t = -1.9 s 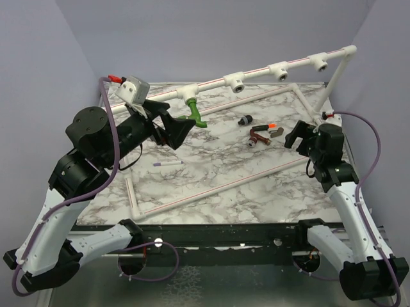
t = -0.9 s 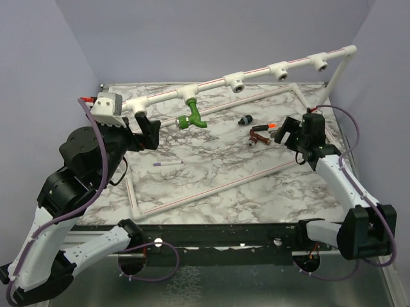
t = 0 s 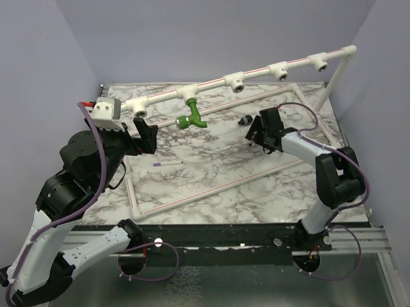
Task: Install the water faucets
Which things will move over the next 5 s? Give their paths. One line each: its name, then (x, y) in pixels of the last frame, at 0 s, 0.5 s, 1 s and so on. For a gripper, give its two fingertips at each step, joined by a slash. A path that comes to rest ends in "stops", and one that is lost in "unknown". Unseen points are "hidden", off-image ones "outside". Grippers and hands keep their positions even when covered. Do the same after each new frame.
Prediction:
brown faucet: (258, 138) (258, 138) (258, 139) (252, 143) (236, 152) (221, 168) (206, 183) (198, 199) (196, 206) (195, 208) (194, 209)
robot's left gripper: (126, 122)/(156, 125) (125, 123)/(155, 125) (124, 123)/(154, 126) (124, 123)/(154, 126) (146, 133)/(172, 140) (163, 154)/(184, 161) (169, 166)/(189, 173) (177, 179)/(194, 187) (183, 193)/(194, 200) (182, 201)/(192, 208) (183, 204)/(190, 209)
robot's right gripper: (249, 137)/(264, 145) (248, 137)/(260, 144) (250, 141)/(255, 144) (249, 149)/(256, 152) (235, 159)/(241, 157) (222, 177)/(226, 170) (211, 192)/(210, 182) (206, 200)/(201, 191) (206, 207)/(200, 201) (202, 204)/(196, 198) (200, 205)/(193, 199)

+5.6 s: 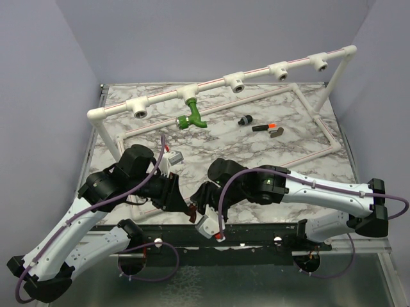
brown faucet: (192, 210) (192, 210) (193, 207) (193, 197) (196, 185) (199, 175) (198, 170) (197, 168) (197, 167) (204, 164) (220, 154)
robot's left gripper: (185, 207)/(188, 209) (186, 207)/(189, 209) (185, 206)/(189, 209) (185, 198)/(188, 201) (187, 188)/(190, 191) (191, 177)/(193, 181) (190, 172)/(191, 176) (190, 171)/(190, 175) (189, 170)/(190, 174) (186, 165)/(191, 173) (183, 133)/(197, 144)
robot's right gripper: (199, 206)/(192, 201) (201, 207)/(192, 198) (208, 201)/(201, 187) (212, 197)/(217, 176) (205, 203)/(208, 187) (199, 193)/(198, 180) (200, 184)/(198, 174) (202, 179)/(200, 170) (201, 175)/(201, 173) (205, 174)/(205, 172) (227, 161)/(227, 158)

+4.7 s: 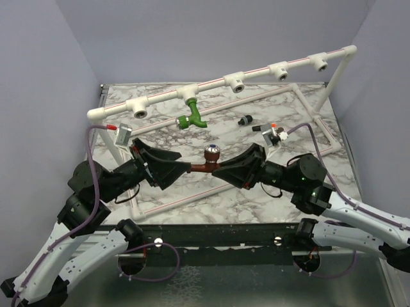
brown faucet: (208, 163) (228, 150) (238, 146) (242, 146) (243, 146) (233, 148) (242, 143) (252, 137) (263, 130) (278, 117) (289, 110)
white pipe frame: (222, 128) (222, 128) (222, 128) (222, 128) (217, 128) (201, 130) (193, 131) (186, 132) (179, 133) stops
green faucet: (192, 116) hidden (192, 116) (192, 116) (186, 117) (167, 119) (157, 121) (148, 122) (140, 123) stops
robot's left gripper: (181, 153)/(190, 163) (189, 112)/(206, 122) (207, 95)/(226, 100) (229, 97)/(235, 98) (222, 94)/(222, 94) (201, 94)/(201, 94) (177, 97)/(177, 97) (164, 96)/(164, 96) (161, 78)/(169, 79) (142, 73)/(164, 74) (134, 76)/(157, 75)
robot's right gripper: (213, 169)/(214, 166) (237, 155)/(238, 152) (242, 155)/(245, 152) (246, 155)/(248, 152) (246, 155)/(248, 153) (238, 156)/(240, 154) (239, 152)/(241, 149) (262, 139)/(266, 138) (267, 137)/(270, 136) (281, 124)/(284, 123) (290, 118)/(293, 117)

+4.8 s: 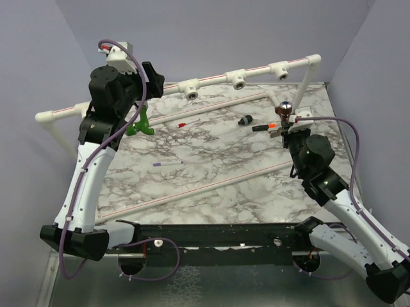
brown faucet: (284, 113) (293, 105) (297, 99) (291, 95) (291, 94) (291, 91) (291, 89) stops
robot's right gripper: (285, 120)/(289, 120) (295, 113)/(298, 113) (296, 105)/(300, 105) (290, 103)/(294, 102) (291, 102)/(295, 101) (293, 100)/(297, 99) (293, 97)/(297, 96) stops

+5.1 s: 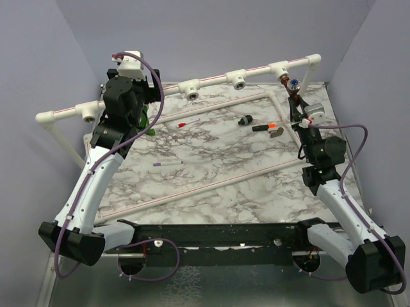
robot's right gripper: (291, 96)/(295, 95) (289, 95)/(293, 93) (289, 95)/(293, 94) (289, 94)/(292, 95) (289, 93)/(291, 94) (290, 93)/(291, 95) (289, 92)/(289, 94) (289, 91)/(287, 93) (289, 91)/(287, 94) (291, 89)/(287, 96) (293, 85)/(287, 97)

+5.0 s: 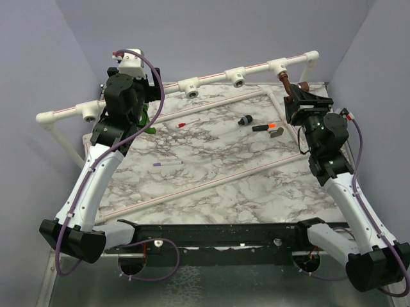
robot's right gripper: (293, 85)/(287, 96) (296, 90)/(295, 105) (302, 89)/(318, 97) (302, 102)/(330, 91) (300, 107)/(315, 91) (296, 95)/(305, 81) (292, 88)/(297, 80) (295, 88)/(298, 85) (293, 87)/(298, 83) (290, 88)/(296, 85) (286, 89)/(293, 87)

